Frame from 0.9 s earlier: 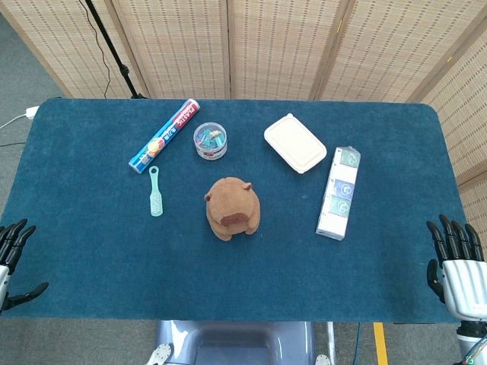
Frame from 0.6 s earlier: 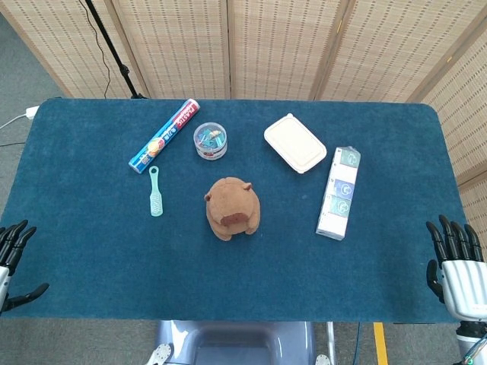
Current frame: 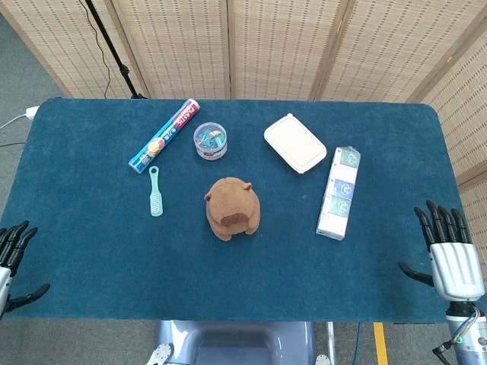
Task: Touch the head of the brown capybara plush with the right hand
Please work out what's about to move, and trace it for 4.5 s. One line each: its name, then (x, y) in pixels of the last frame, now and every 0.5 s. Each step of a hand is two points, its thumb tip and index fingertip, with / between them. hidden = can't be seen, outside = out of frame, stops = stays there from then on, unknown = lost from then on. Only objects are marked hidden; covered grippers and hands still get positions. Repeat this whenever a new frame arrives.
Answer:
left robot hand: (49, 285)/(37, 229) (50, 284)/(39, 227) (49, 283)/(36, 227) (46, 281)/(31, 224) stops
right robot hand: (399, 264)/(416, 208) (370, 244)/(402, 192) (328, 227)/(353, 171) (259, 209)/(277, 153) (212, 208)/(225, 156) (189, 214)/(200, 163) (191, 210)/(204, 162) (196, 207)/(208, 161) (195, 205)/(208, 157) (214, 182)/(228, 123)

